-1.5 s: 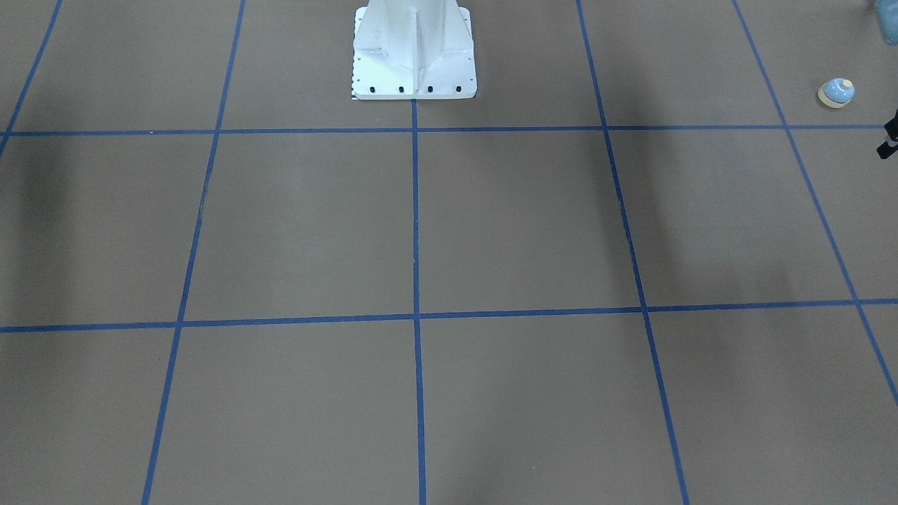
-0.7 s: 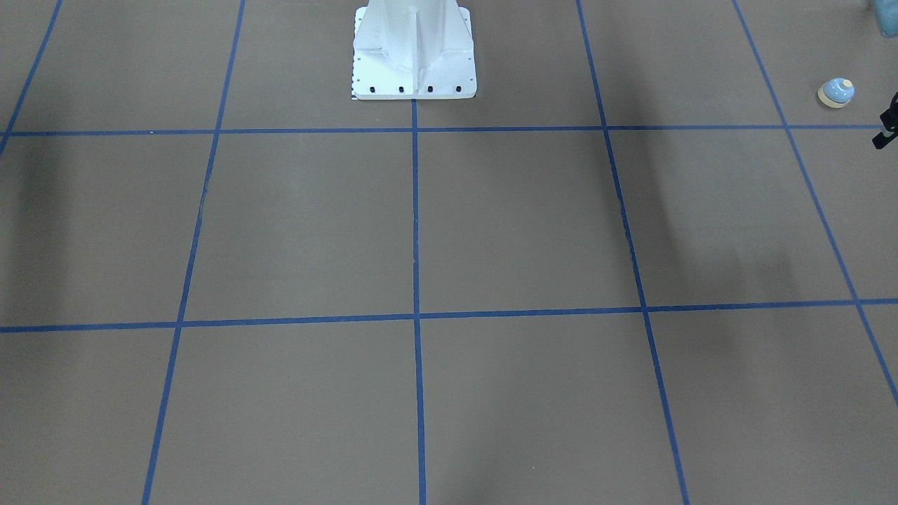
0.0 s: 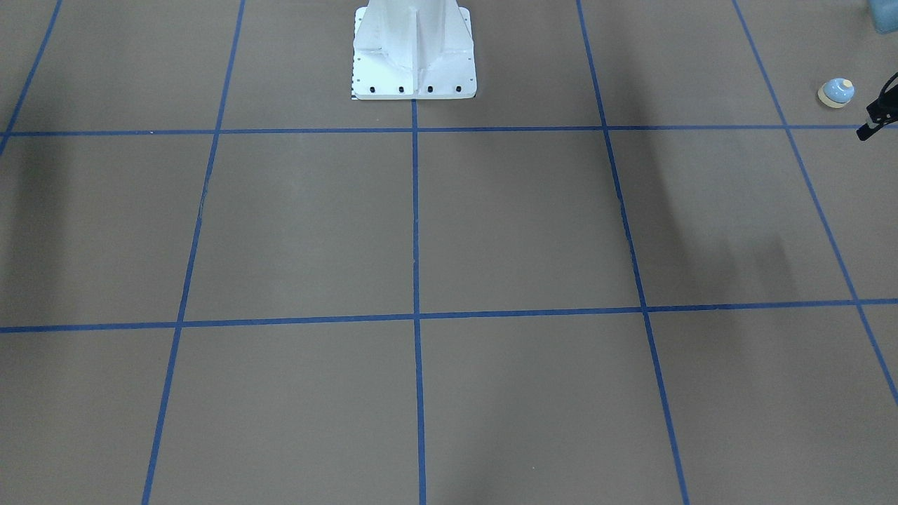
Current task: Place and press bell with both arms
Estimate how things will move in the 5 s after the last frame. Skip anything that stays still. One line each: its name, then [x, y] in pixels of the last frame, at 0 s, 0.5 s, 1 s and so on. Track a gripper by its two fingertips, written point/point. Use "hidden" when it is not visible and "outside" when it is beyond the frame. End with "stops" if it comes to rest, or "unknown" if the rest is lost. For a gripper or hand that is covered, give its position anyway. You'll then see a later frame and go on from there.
small blue bell: [836, 93] [836, 93] [836, 93] [836, 93] [836, 93] [836, 93] [836, 93] [836, 93] [826, 93] [808, 95] [755, 111]
robot's left gripper: outside/[861, 138] [896, 113]/[852, 112] [888, 91]/[847, 93] [874, 85]/[836, 85] [860, 93]/[822, 89] [856, 100]/[818, 95] [853, 99]/[816, 95] [850, 99]/[817, 94] [837, 94]/[812, 90] [822, 91]/[795, 85] [790, 118]/[761, 113]

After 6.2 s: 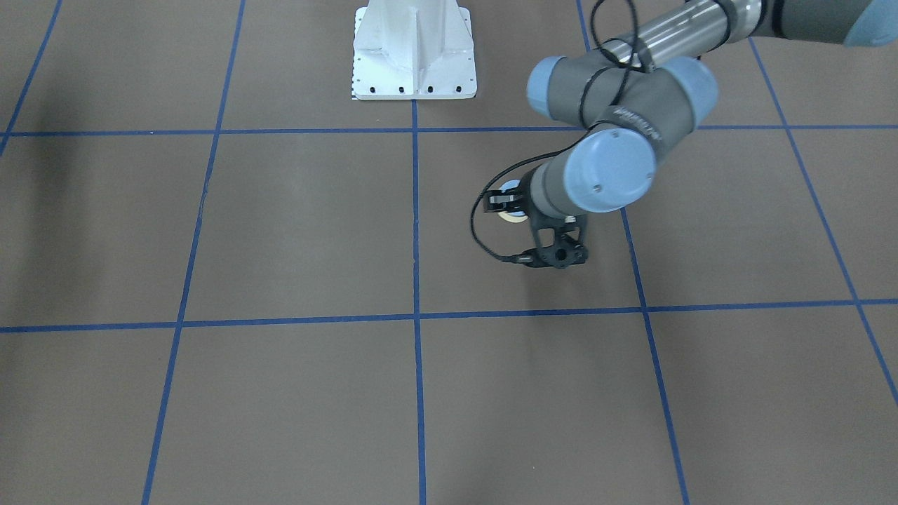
small blue bell: [514, 202] hidden hidden hidden hidden [414, 244] stops
robot's left gripper: [533, 202]/[497, 204] [451, 240]/[416, 244] [436, 246]/[402, 251] [433, 242]/[399, 247] [433, 241]/[397, 245] [432, 238]/[385, 245] [464, 235]/[414, 241] [539, 214]/[491, 216] [577, 213]/[530, 214] [586, 213]/[539, 213] [587, 213]/[540, 214]
robot's right gripper: outside outside outside outside outside outside [52, 208]/outside [242, 210]/[187, 219] [386, 216]/[372, 216] [414, 222]/[414, 222] [416, 227]/[416, 227]

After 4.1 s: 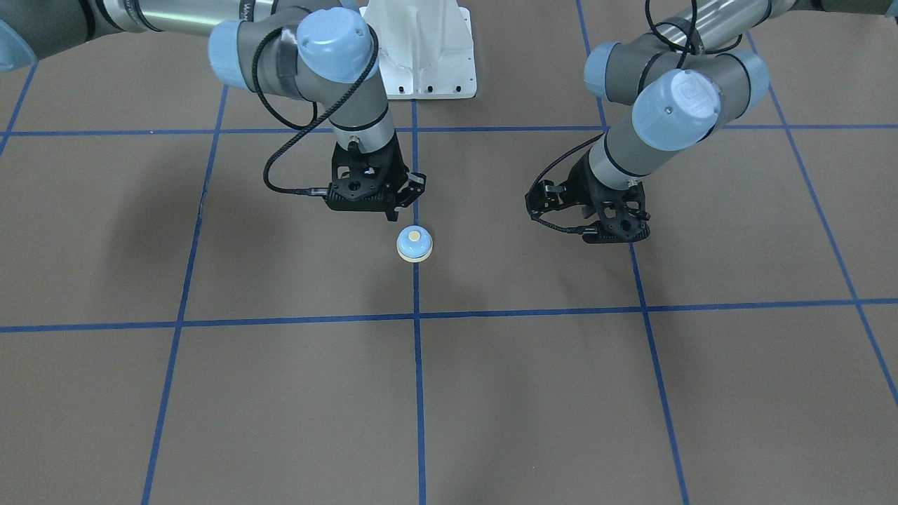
robot's left gripper: [581, 214]/[533, 214] [586, 213]/[539, 213] [588, 213]/[540, 214] [591, 213]/[544, 214] [591, 212]/[544, 213] [595, 206]/[547, 207] [639, 195]/[592, 191] [763, 180]/[713, 170] [880, 174]/[825, 163] outside/[877, 163] outside/[878, 163]
robot's right gripper: [399, 218]/[391, 218] [416, 223]/[416, 223] [417, 229]/[417, 229] [417, 230]/[417, 230] [417, 231]/[417, 231] [388, 222]/[388, 222] [243, 215]/[243, 215] [38, 215]/[38, 215] outside outside outside

